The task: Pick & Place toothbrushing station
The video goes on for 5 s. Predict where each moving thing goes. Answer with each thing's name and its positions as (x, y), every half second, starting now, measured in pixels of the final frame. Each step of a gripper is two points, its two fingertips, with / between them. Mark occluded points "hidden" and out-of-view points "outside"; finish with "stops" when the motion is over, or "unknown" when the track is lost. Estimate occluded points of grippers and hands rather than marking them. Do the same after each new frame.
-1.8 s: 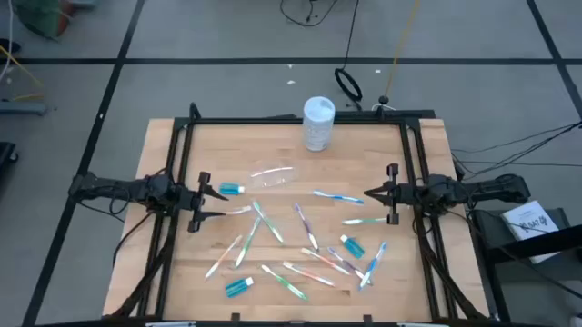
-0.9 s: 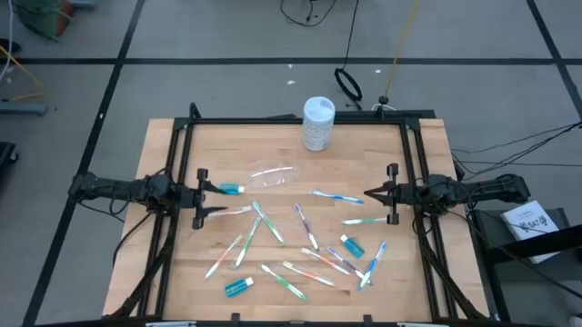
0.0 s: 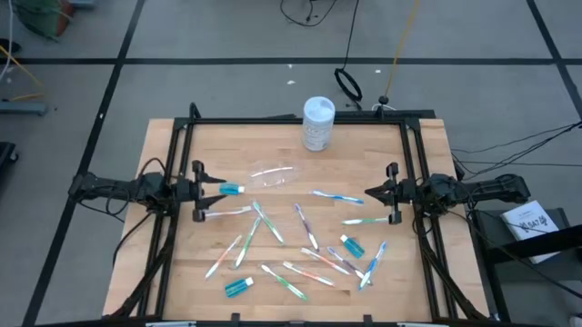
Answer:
pale pink toothbrush: (226, 213) (226, 213) (226, 213) (226, 213) (226, 213) (226, 213) (227, 212) (227, 209) (236, 195) (249, 172) (255, 160)
robot's left gripper: (227, 182)/(227, 196) (228, 183)/(227, 195) (231, 174)/(233, 185) (241, 171)/(244, 184) (254, 187)/(255, 200) (241, 180)/(245, 191) (245, 197)/(248, 208) (242, 202)/(244, 209) (256, 199)/(256, 201) (273, 151)/(274, 152) (262, 142)/(264, 143)
robot's right gripper: (364, 195)/(364, 195) (364, 195)/(364, 195) (371, 181)/(371, 180) (376, 170)/(376, 170) (352, 164)/(352, 164) (347, 161)/(347, 161) stops

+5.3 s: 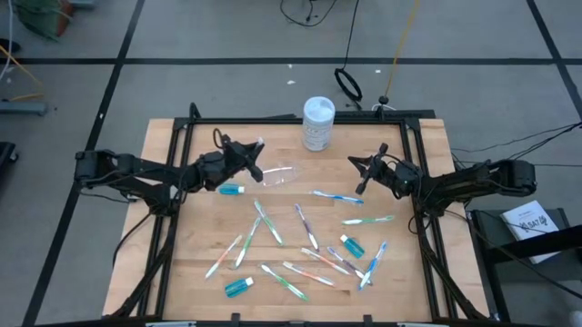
small blue mouthwash bottle: (231, 189) (231, 189) (231, 189) hidden hidden hidden hidden hidden (269, 170) (272, 163) (273, 163)
robot's left gripper: (262, 143)/(264, 145) (260, 143)/(266, 150) (256, 144)/(264, 154) (244, 180)/(248, 191) (241, 181)/(244, 193) (241, 186)/(242, 195) (247, 193)/(247, 198) (274, 194)/(273, 200) (276, 159)/(278, 165) (279, 153)/(281, 158) (282, 157)/(284, 162)

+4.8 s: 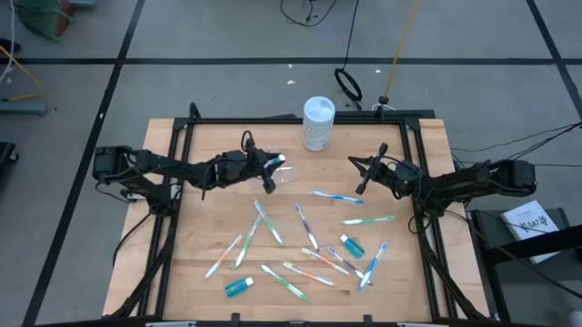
small blue mouthwash bottle: (274, 163) (272, 163) (270, 163) (263, 170) hidden (251, 182) (251, 182) (255, 176) (258, 171) (262, 170) (264, 168)
robot's left gripper: (282, 156)/(285, 161) (279, 157)/(281, 162) (279, 155)/(281, 160) (277, 157)/(279, 162) (277, 157)/(279, 162) (273, 166)/(275, 172) (258, 182)/(259, 187) (262, 178)/(262, 178) (263, 170)/(263, 171) stops

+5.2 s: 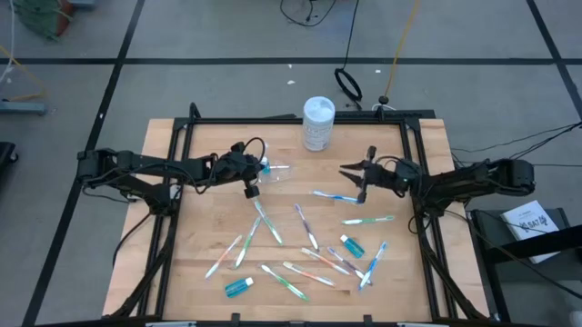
blue toothbrush: (338, 197) (338, 197) (338, 197) (338, 197) (343, 198) (338, 192) (323, 181) (297, 166) (289, 150) (282, 148) (279, 153)
robot's right gripper: (339, 170)/(339, 166) (310, 196)/(309, 191) (317, 194)/(317, 189) (322, 195)/(323, 191) (325, 196)/(326, 192) (321, 184)/(322, 180) (310, 172)/(310, 172) (291, 152)/(291, 152) (283, 139)/(283, 139) (278, 137)/(278, 137) (277, 144)/(278, 142)

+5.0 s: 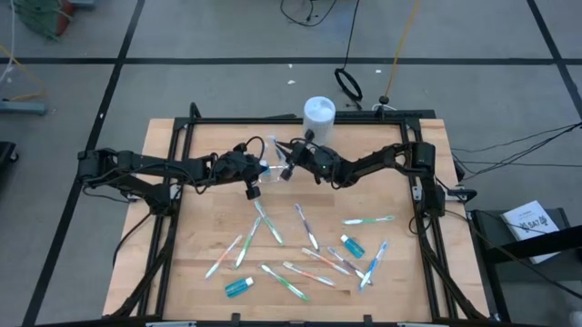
green toothbrush: (247, 243) (247, 243) (247, 243) (247, 243) (247, 243) (247, 243) (247, 243) (247, 243) (246, 243) (249, 239) (252, 221)
robot's left gripper: (266, 168)/(267, 169) (266, 168)/(267, 169) (266, 168)/(267, 169) (267, 169)/(267, 171) (272, 195)/(272, 196) (248, 224)/(248, 225) (253, 217)/(253, 218) (253, 218)/(254, 220) (253, 223)/(255, 230) (254, 224)/(255, 226) (261, 188)/(261, 188)
robot's right gripper: (277, 144)/(278, 142) (275, 147)/(277, 144) (272, 154)/(275, 148) (297, 156)/(300, 151) (331, 176)/(334, 171) (345, 166)/(349, 162) stops

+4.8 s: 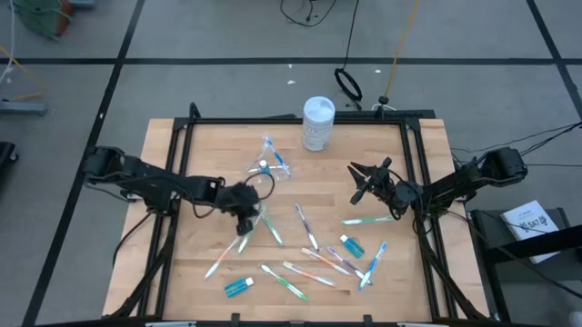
green toothbrush: (252, 230) (253, 209) (255, 187) (256, 166) stops
robot's left gripper: (259, 213)/(259, 213) (244, 145)/(245, 145) (247, 143)/(247, 143) (257, 155)/(258, 156) (256, 155)/(257, 156) (256, 150)/(262, 157) (254, 154)/(259, 163) stops
robot's right gripper: (348, 166)/(350, 164) (348, 166)/(350, 164) (348, 167)/(350, 164) (348, 167)/(350, 164) (348, 167)/(350, 164) (348, 167)/(350, 164) (344, 168)/(346, 166) (312, 193)/(313, 191) (303, 186)/(304, 183) (302, 182)/(303, 175) (320, 200)/(322, 197)

